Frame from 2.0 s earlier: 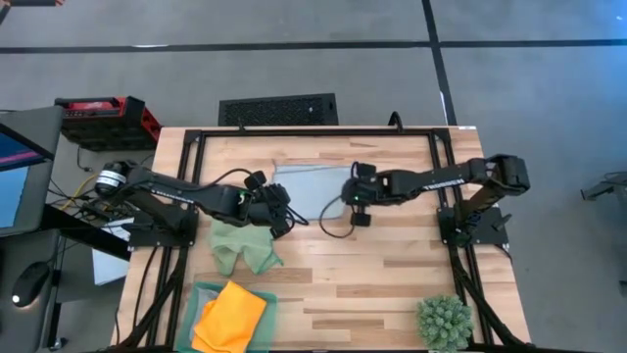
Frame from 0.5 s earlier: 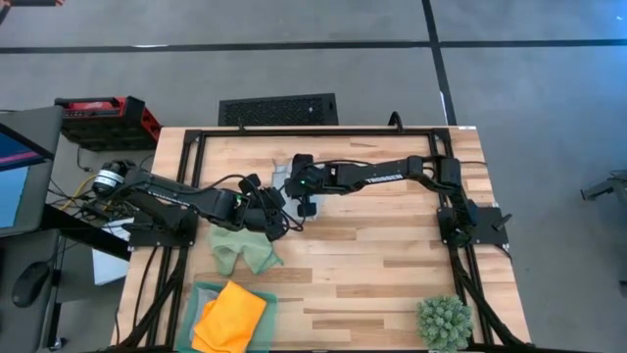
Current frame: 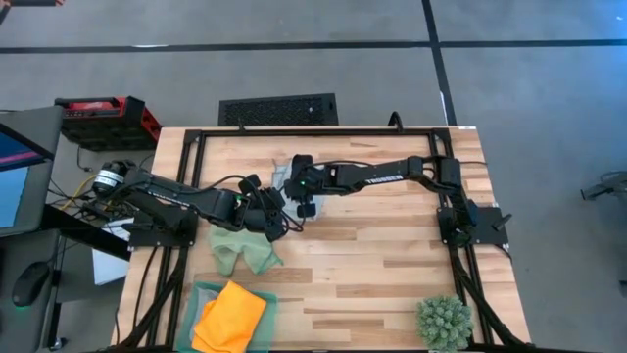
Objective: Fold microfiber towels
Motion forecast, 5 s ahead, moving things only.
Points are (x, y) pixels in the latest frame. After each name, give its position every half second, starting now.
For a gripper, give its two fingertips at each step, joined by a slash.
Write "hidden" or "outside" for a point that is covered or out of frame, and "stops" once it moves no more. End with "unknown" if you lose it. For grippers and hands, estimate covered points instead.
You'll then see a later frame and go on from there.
robot's left gripper: (277, 197)/(281, 206) (273, 198)/(278, 206) (282, 213)/(283, 222) (291, 213)/(292, 222) (294, 205)/(295, 214) (293, 201)/(294, 209) (289, 203)/(289, 204) (284, 206)/(284, 206) (280, 219)/(280, 219) (281, 222)/(282, 226) (284, 220)/(284, 230)
robot's right gripper: (290, 192)/(289, 182) (310, 194)/(309, 181) (334, 196)/(334, 183) (339, 201)/(339, 187) stops

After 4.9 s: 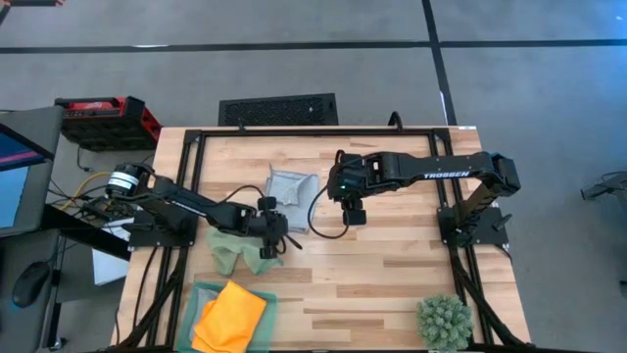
gray microfiber towel: (292, 201) (292, 201) (291, 200) (291, 206) (290, 213) (271, 246) (258, 277) (246, 299) (239, 308) (236, 312) (235, 313)
light green microfiber towel: (242, 242) (242, 242) (242, 242) (242, 242) (242, 242) (238, 243) (231, 249) stops
robot's left gripper: (284, 224)/(284, 235) (285, 220)/(284, 230) (283, 220)/(283, 221) (288, 217)/(288, 217) (284, 218)/(284, 218) (259, 252)/(259, 252) (243, 287)/(243, 287) (229, 324)/(229, 324) (217, 339)/(217, 339) (216, 349)/(216, 349) (219, 343)/(220, 348)
robot's right gripper: (340, 201)/(339, 187) (340, 201)/(339, 187) (340, 201)/(339, 187) (341, 201)/(340, 187) (347, 201)/(346, 187) (349, 207)/(348, 192) (346, 223)/(344, 207) (346, 223)/(344, 208) (346, 224)/(344, 208) (347, 229)/(345, 213) (348, 240)/(345, 225)

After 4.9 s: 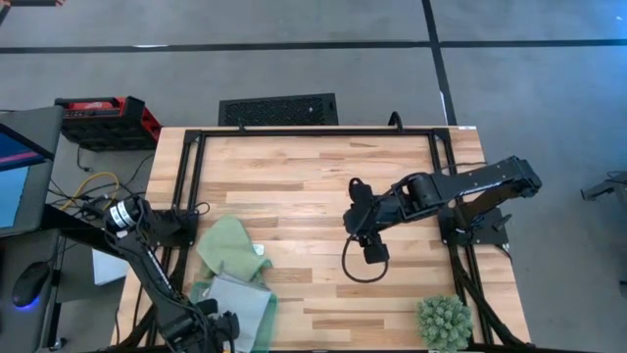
light green microfiber towel: (231, 250) (231, 250) (231, 250) (231, 250) (233, 250) (242, 241) (260, 217) (267, 205) stops
robot's left gripper: (218, 345)/(218, 349) (215, 343)/outside (224, 306)/(227, 317) (232, 242)/(238, 250) (232, 241)/(237, 249) (239, 225)/(245, 232) (260, 196)/(265, 203) (277, 181)/(281, 188) (293, 205)/(294, 214) (295, 202)/(296, 211) (292, 207)/(292, 209)

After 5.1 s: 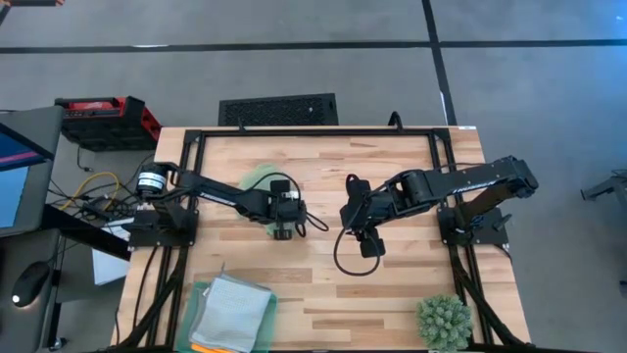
light green microfiber towel: (268, 201) (267, 200) (265, 201) (265, 201) (265, 201) (265, 201) (265, 201) (268, 200) (280, 196) (291, 184) (301, 169)
robot's left gripper: (291, 208)/(291, 208) (282, 198)/(282, 198) (253, 197)/(253, 197) (249, 198)/(249, 198) (249, 199)/(249, 199) (249, 201)/(249, 201) (248, 203)/(248, 203) (253, 196)/(253, 196) (258, 180)/(258, 180) (250, 137)/(250, 137) (255, 98)/(255, 98)
robot's right gripper: (347, 234)/(344, 218) (344, 237)/(339, 222) (313, 236)/(309, 223) (296, 238)/(293, 226) (293, 230)/(291, 218) (292, 232)/(291, 220) (296, 224)/(296, 220) (305, 207)/(305, 207) (324, 189)/(324, 189) (352, 148)/(353, 147) (370, 106)/(371, 105)

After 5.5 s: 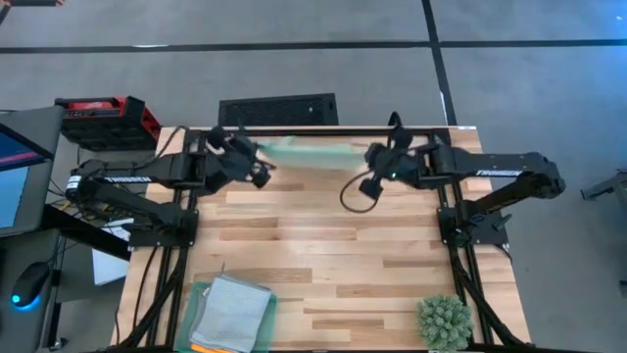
light green microfiber towel: (312, 155) (314, 182) (314, 200) (313, 195) (313, 185) stops
robot's left gripper: (259, 142)/(259, 142) (266, 195)/(266, 195) (268, 236)/(268, 236) (270, 216)/(270, 216) (266, 176)/(266, 176) (268, 163)/(268, 163) (274, 157)/(274, 157) (270, 151)/(275, 155) (273, 156)/(280, 164) (273, 171)/(279, 180) (274, 176)/(280, 186)
robot's right gripper: (366, 154)/(367, 154) (360, 206)/(361, 205) (356, 248)/(357, 247) (352, 222)/(352, 221) (357, 178)/(358, 178) (357, 163)/(358, 162) (357, 162)/(358, 160) (354, 163)/(360, 154) (351, 198)/(351, 185) (350, 206)/(349, 194) (350, 204)/(349, 193)

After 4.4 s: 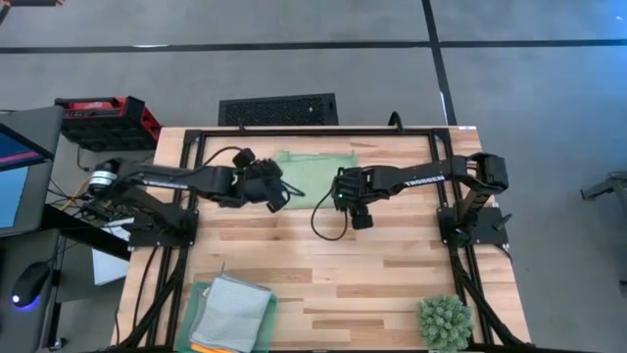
light green microfiber towel: (313, 181) (313, 181) (313, 181) (304, 181) (295, 181) (291, 180) stops
robot's left gripper: (272, 168)/(278, 177) (274, 176)/(280, 186) (273, 177)/(279, 186) (273, 177)/(279, 187) (273, 181)/(278, 190) (271, 182)/(277, 192) (269, 182)/(276, 192) (268, 182)/(274, 192) (262, 187)/(267, 197) (263, 203)/(265, 214) (282, 202)/(282, 213)
robot's right gripper: (351, 207)/(348, 195) (352, 204)/(351, 192) (352, 204)/(351, 194) (353, 193)/(353, 192) (321, 176)/(321, 176) (295, 177)/(295, 176) (285, 184)/(285, 184) (284, 195)/(282, 187) (293, 202)/(290, 186) (313, 220)/(311, 204) (318, 236)/(316, 220)

